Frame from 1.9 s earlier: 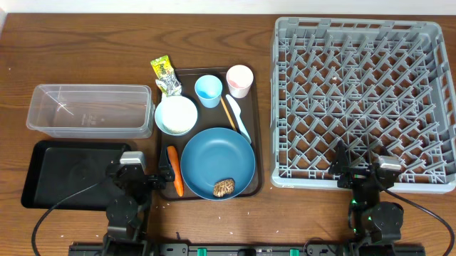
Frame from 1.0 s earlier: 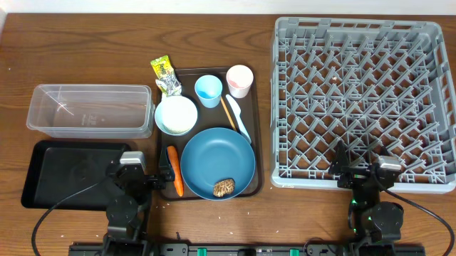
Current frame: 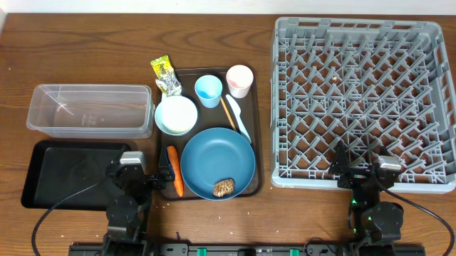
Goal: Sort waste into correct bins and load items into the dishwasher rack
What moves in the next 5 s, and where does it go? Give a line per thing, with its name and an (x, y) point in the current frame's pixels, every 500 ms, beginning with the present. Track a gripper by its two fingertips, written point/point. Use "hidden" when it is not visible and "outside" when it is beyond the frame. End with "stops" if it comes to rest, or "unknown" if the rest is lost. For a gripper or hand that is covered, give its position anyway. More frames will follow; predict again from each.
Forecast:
robot's left gripper: (129, 147)/(166, 146) (129, 147)/(166, 146) (129, 147)/(166, 146) (129, 147)/(166, 146) (129, 147)/(166, 146) (129, 147)/(166, 146) (129, 147)/(166, 146) (129, 147)/(166, 146) (118, 142)/(158, 140) (127, 105)/(169, 104) (146, 95)/(184, 91)
robot's right gripper: (341, 142)/(379, 147) (341, 142)/(379, 147) (341, 142)/(379, 147) (341, 142)/(379, 147) (341, 142)/(379, 147) (341, 142)/(379, 147) (341, 142)/(379, 147) (346, 138)/(385, 144) (341, 134)/(381, 135) (326, 92)/(366, 92) (319, 79)/(357, 81)

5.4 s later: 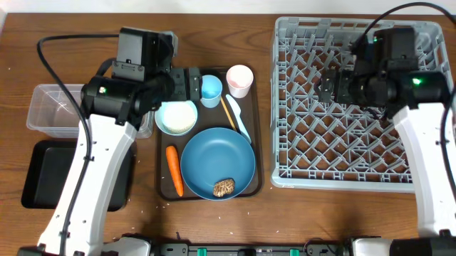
light blue cup: (209, 91) (209, 91) (209, 91) (209, 91) (209, 91) (210, 89) (218, 82) (225, 74) (231, 72) (234, 78) (234, 78)
robot's left gripper: (165, 80)/(202, 78) (173, 87)/(203, 83) (176, 84)/(199, 82) (187, 87)/(210, 87) (189, 84)/(205, 84) (197, 90)/(199, 90) (187, 70)/(188, 69) (199, 64)/(200, 64) (217, 65)/(217, 65) (222, 68)/(222, 68) (222, 67)/(222, 67)
robot's right gripper: (316, 88)/(353, 92) (300, 90)/(338, 90) (300, 91)/(335, 90) (300, 95)/(337, 94) (300, 96)/(337, 95) (301, 96)/(337, 96) (297, 91)/(334, 91) (268, 93)/(288, 79) (257, 105)/(258, 71) (249, 111)/(243, 71) (238, 102)/(236, 74)

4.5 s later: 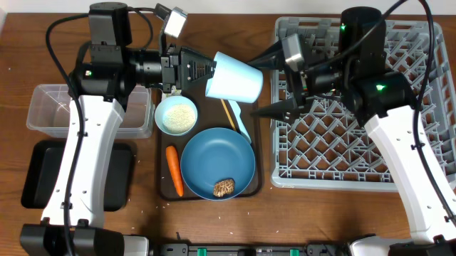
light blue cup: (234, 78) (234, 78) (234, 69) (301, 87) (368, 105) (408, 119) (425, 138) (419, 135) stops
robot's left gripper: (222, 68)/(222, 68) (222, 67)/(222, 67) (222, 62)/(222, 73) (219, 57)/(224, 68) (219, 57)/(224, 68) (219, 57)/(224, 68) (219, 57)/(224, 68) (219, 57)/(224, 68) (214, 60)/(225, 67) (213, 79)/(238, 86) (215, 72)/(231, 75)
robot's right gripper: (249, 111)/(243, 71) (238, 102)/(236, 74) (239, 91)/(240, 67) (302, 74)/(316, 69) (371, 117)/(391, 124) (403, 129)/(425, 140) (423, 139)/(443, 152) (414, 132)/(430, 146) (415, 112)/(439, 135) (364, 84)/(393, 95) (359, 96)/(386, 106)

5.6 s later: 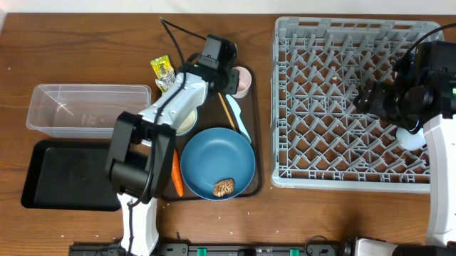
pale pink cup: (239, 82) (237, 75) (225, 62) (225, 68) (224, 71) (224, 75) (223, 94) (216, 135) (217, 149) (219, 148) (219, 153)
robot's left gripper: (225, 80)/(236, 82) (229, 71)/(229, 71) (220, 60)/(221, 60) (224, 68)/(224, 68) (224, 69)/(224, 69) (224, 68)/(224, 68) (224, 66)/(224, 70) (223, 67)/(224, 68) (185, 122)/(194, 120) (184, 142)/(198, 142) (201, 149)/(214, 150)
robot's right gripper: (356, 101)/(384, 112) (348, 100)/(376, 107) (287, 103)/(297, 83) (237, 112)/(239, 79) (226, 95)/(233, 61) (225, 94)/(230, 57) (229, 88)/(235, 61) (244, 94)/(258, 69) (283, 85)/(311, 78) (289, 85)/(318, 80) (289, 86)/(318, 81)

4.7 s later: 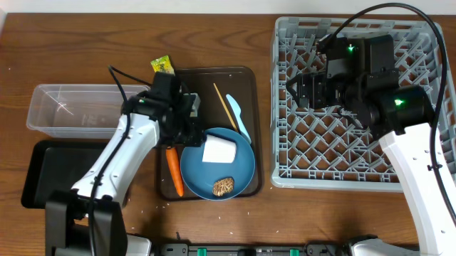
pale pink cup: (219, 149) (221, 155) (227, 161) (228, 157) (213, 128) (216, 100) (222, 85) (224, 79) (225, 77) (226, 74) (231, 75)
robot's left gripper: (194, 139)/(207, 140) (207, 152)/(217, 153) (219, 157)/(223, 158) (228, 166)/(228, 166) (212, 128)/(213, 128) (210, 97)/(210, 98) (211, 82)/(211, 82) (211, 79)/(211, 79) stops
robot's right gripper: (289, 85)/(318, 80) (289, 86)/(318, 81) (289, 86)/(318, 81) (289, 86)/(318, 81) (286, 92)/(314, 85) (261, 115)/(275, 92) (242, 127)/(247, 90) (233, 106)/(242, 70) (225, 102)/(234, 64) (226, 94)/(233, 65) (234, 97)/(242, 72)

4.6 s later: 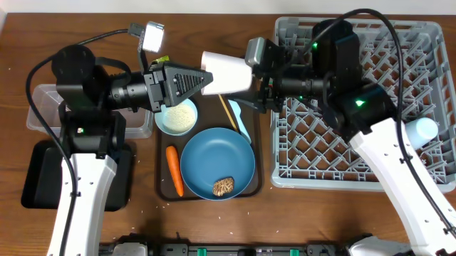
pale pink cup: (227, 73) (232, 76) (263, 74) (348, 108) (384, 127) (385, 134) (379, 141) (372, 146) stops
robot's left gripper: (211, 76)/(211, 76) (211, 76)/(211, 77) (210, 75)/(211, 78) (210, 75)/(211, 78) (210, 75)/(211, 78) (210, 75)/(211, 78) (210, 74)/(211, 78) (210, 76)/(211, 80) (169, 98)/(176, 94) (164, 153)/(173, 151) (161, 154)/(169, 151)
robot's right gripper: (227, 94)/(234, 66) (235, 97)/(243, 73) (263, 93)/(278, 79) (349, 126)/(370, 128) (392, 137)/(415, 145) (379, 138)/(399, 146) (371, 121)/(403, 135) (352, 75)/(382, 80) (332, 76)/(364, 78) (319, 80)/(350, 82) (319, 81)/(349, 83)

